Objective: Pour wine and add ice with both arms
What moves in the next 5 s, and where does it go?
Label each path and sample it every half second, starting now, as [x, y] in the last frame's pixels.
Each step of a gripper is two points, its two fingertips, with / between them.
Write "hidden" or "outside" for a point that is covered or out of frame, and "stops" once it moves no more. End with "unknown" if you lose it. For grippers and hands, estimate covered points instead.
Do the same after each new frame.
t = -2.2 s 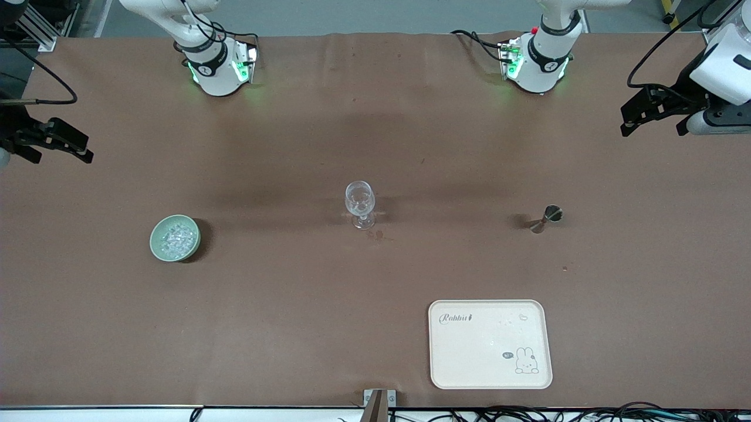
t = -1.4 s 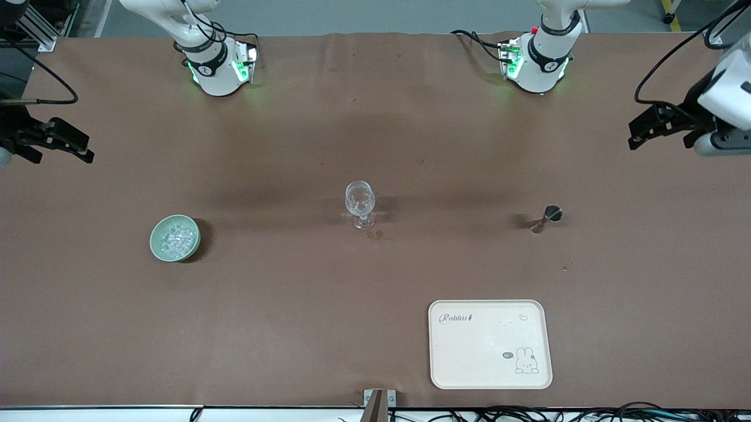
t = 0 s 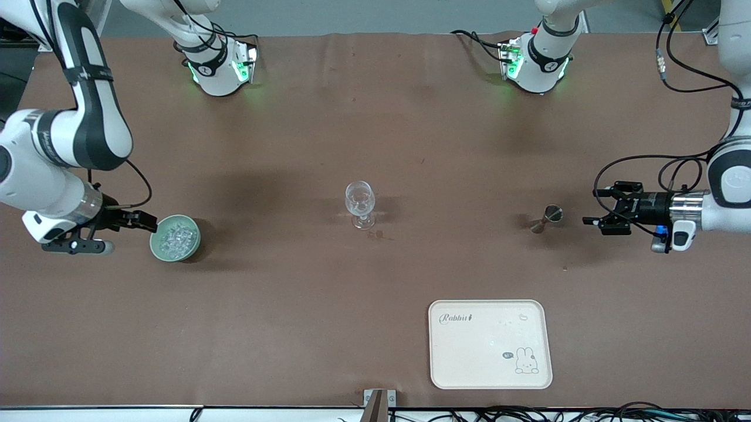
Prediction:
steel jigger: [546, 219] [546, 219] [546, 219] [546, 219] [546, 219] [546, 219] [546, 219] [545, 219] [535, 220] [525, 221] [499, 222]
clear ice cube: [177, 238] [177, 238] hidden hidden hidden hidden [176, 238] [167, 234] [137, 213] [103, 192] [100, 186]
robot's left gripper: [584, 219]/[593, 194] [571, 230]/[576, 202] [556, 235]/[558, 208] [547, 232]/[550, 210] [542, 229]/[544, 211] [538, 226]/[540, 213] [539, 226]/[541, 213] [539, 223]/[540, 216] [538, 224]/[539, 218] [520, 227]/[521, 220] [496, 226]/[497, 219]
robot's right gripper: [119, 227]/[153, 228] [140, 238]/[170, 239] [152, 240]/[179, 241] [160, 238]/[182, 238] [161, 242]/[181, 242] [160, 240]/[178, 241] [165, 241]/[173, 241] [157, 239]/[167, 239] [117, 212]/[128, 212] [88, 193]/[101, 192] [93, 193]/[106, 192]

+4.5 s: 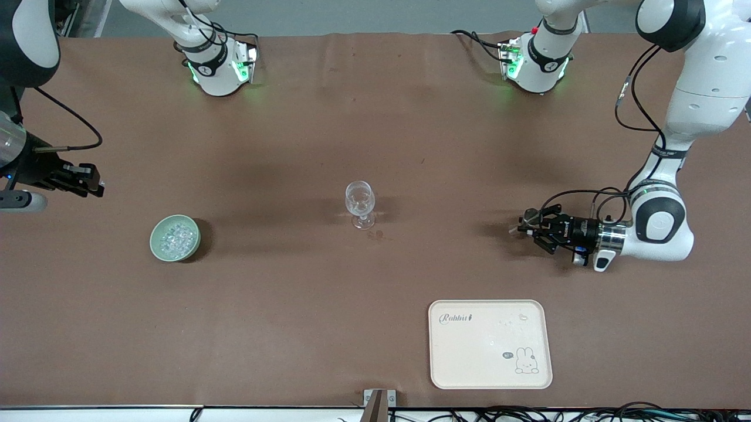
steel jigger: [524, 222] [497, 222] [469, 222] [440, 215] [417, 209] [397, 202] [388, 198] [381, 194] [379, 191] stops
robot's left gripper: [518, 227]/[519, 221] [494, 226]/[495, 219] [464, 228]/[465, 220] [435, 222]/[437, 215] [410, 213]/[412, 205] [397, 208]/[398, 200] [388, 205]/[389, 197] [381, 200]/[382, 192] stops

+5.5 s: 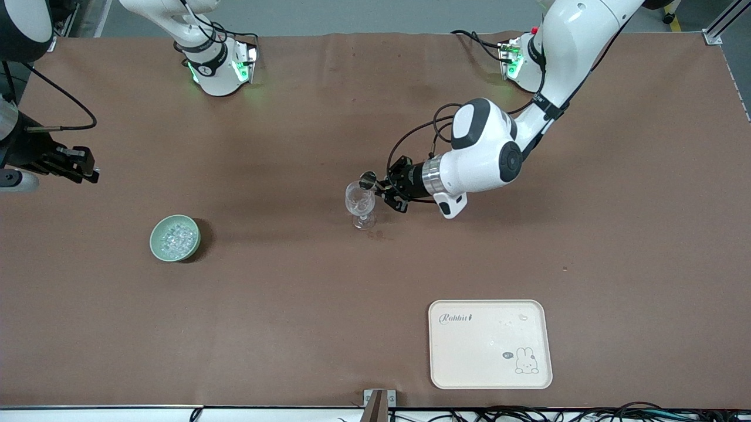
steel jigger: [373, 186] [373, 188] [389, 199] [415, 218] [442, 237] [479, 272] [501, 294] [509, 308] [513, 316] stops
clear ice cube: [96, 176] [95, 176] [114, 179] [146, 184] [181, 189] hidden hidden hidden hidden hidden hidden
robot's left gripper: [377, 193]/[378, 185] [378, 194]/[379, 186] [383, 202]/[384, 194] [406, 210]/[408, 202] [437, 242]/[438, 234] [473, 278]/[473, 270] [498, 303]/[497, 295] [508, 318]/[505, 310] [511, 325]/[508, 317] [511, 327]/[507, 319] [517, 334]/[507, 311]
robot's right gripper: [83, 179]/[96, 179] [81, 179]/[94, 179] [81, 179]/[94, 179] [99, 183]/[112, 182] [169, 194]/[182, 191] [277, 192]/[289, 191] [343, 198]/[354, 196] [362, 191]/[372, 189] [358, 190]/[368, 188] stops

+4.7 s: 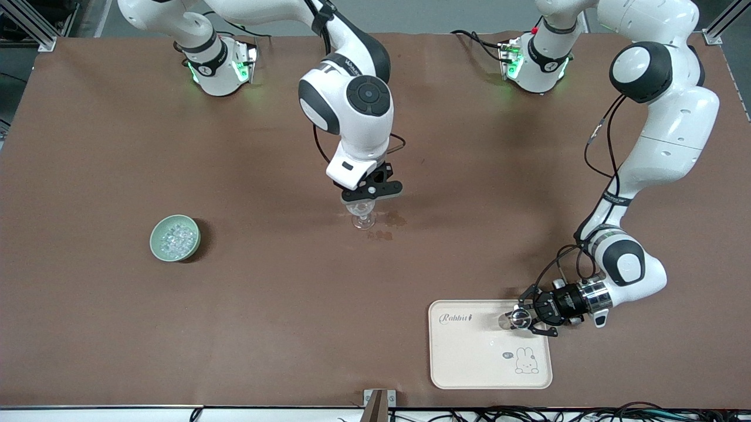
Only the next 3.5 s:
robot's left gripper: [511, 328]/[507, 317] [534, 340]/[520, 307] [564, 305]/[565, 272] [581, 271]/[599, 243] [584, 233]/[622, 221] [616, 171]/[666, 166] [611, 129]/[661, 127] [617, 126]/[668, 127]
robot's right gripper: [356, 190]/[366, 189] [350, 192]/[373, 188] [316, 205]/[354, 202] [213, 208]/[256, 215] [138, 184]/[180, 194] [53, 167]/[100, 171] [8, 152]/[60, 155] [29, 159]/[78, 161]

